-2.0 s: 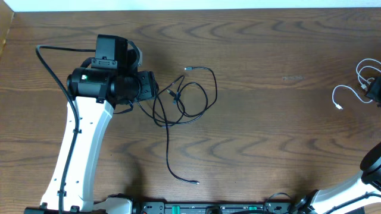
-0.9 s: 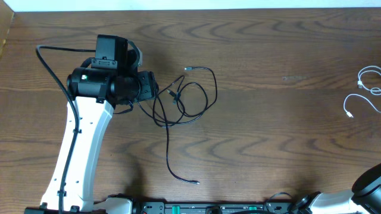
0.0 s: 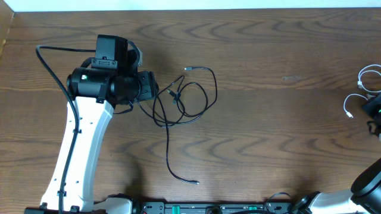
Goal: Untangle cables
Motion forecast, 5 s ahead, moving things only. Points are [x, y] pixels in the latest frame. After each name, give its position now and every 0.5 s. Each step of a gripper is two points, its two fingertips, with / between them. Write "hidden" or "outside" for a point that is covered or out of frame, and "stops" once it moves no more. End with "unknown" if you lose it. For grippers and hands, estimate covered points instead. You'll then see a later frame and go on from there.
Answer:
long black cable: [173, 121] [173, 121] [173, 121] [173, 121] [173, 121] [173, 121] [169, 110] [164, 99] [167, 94] [180, 98] [193, 102]
robot's left gripper: [139, 91]/[157, 88] [139, 91]/[157, 88] [139, 93]/[157, 89] [139, 93]/[157, 89] [133, 94]/[159, 89] [121, 99]/[149, 94] [138, 106]/[147, 103] [156, 85]/[157, 84] [184, 58]/[185, 58] [218, 64]/[219, 64] [222, 64]/[223, 63]
robot's right gripper: [378, 103]/[378, 103] [360, 119]/[360, 119] [360, 113]/[367, 121] [380, 86]/outside [323, 79]/[334, 82] [285, 83]/[298, 83] [264, 89]/[278, 87] [265, 91]/[279, 89] [252, 86]/[269, 82] [231, 95]/[239, 81] [213, 107]/[215, 85]

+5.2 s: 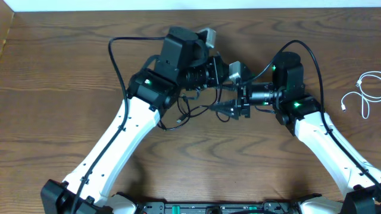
long black cable: [198, 104] [199, 105] [200, 106] [199, 100] [203, 80] [264, 33] [277, 36] [282, 53] [299, 43] [344, 57] [370, 60]
short black cable: [186, 99] [187, 99] [187, 99] [187, 99] [188, 99] [196, 99] [216, 97] stops
robot's left gripper: [231, 69]/[232, 69] [227, 74]/[228, 74] [224, 73]/[225, 73] [224, 72]/[225, 72] [175, 86]/[190, 84] [150, 89]/[164, 85] stops
robot's right gripper: [210, 106]/[211, 87] [210, 99]/[211, 89] [210, 97]/[211, 91] [210, 94]/[210, 94] [235, 88]/[235, 88] [322, 16]/[322, 16] [340, 1]/[340, 1] [319, 2]/[319, 2] [351, 15]/[351, 15] outside outside

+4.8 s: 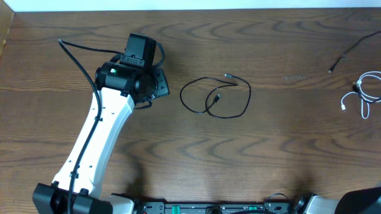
long black cable: [370, 65] [370, 53] [359, 73] [354, 77] [357, 88] [358, 95] stops
robot's right gripper: outside outside outside outside outside outside [351, 33]/[367, 42] [356, 35]/[379, 47] [348, 45]/[372, 49] [341, 61]/[363, 63] [351, 62]/[351, 62]

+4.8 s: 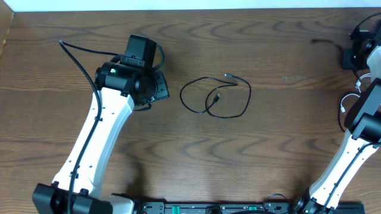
long black cable: [357, 94] [357, 98] [358, 101] [358, 104] stops
robot's right gripper: [351, 62]/[352, 62] [361, 45]/[361, 45] [368, 81]/[368, 81] [354, 67]/[373, 75] [337, 67]/[354, 82] [295, 68]/[316, 75] [225, 84]/[245, 86] [200, 84]/[221, 91] [214, 79]/[226, 86] [219, 82]/[223, 84] [222, 84]/[222, 84]

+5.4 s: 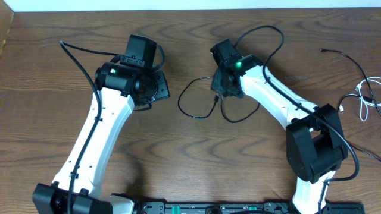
short black cable: [219, 99] [236, 75] [252, 51] [260, 53] [331, 59] [361, 80] [364, 62] [365, 54] [367, 60] [368, 66] [345, 35]
robot's right gripper: [224, 88]/[224, 88] [236, 71]/[236, 71] [267, 35]/[267, 35] [275, 32]/[275, 32] [372, 26]/[372, 26] outside outside outside outside outside outside

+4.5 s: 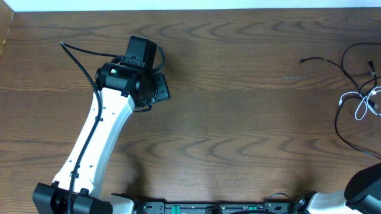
short black cable: [368, 66] [345, 35] [345, 54] [356, 69] [359, 74] [361, 80] [362, 82] [361, 82] [354, 84] [351, 87] [351, 89]
robot's right gripper: outside outside outside outside outside outside outside [345, 52]/[345, 52] [343, 67]/[343, 67] [352, 92]/[352, 92] [361, 73]/[362, 74]

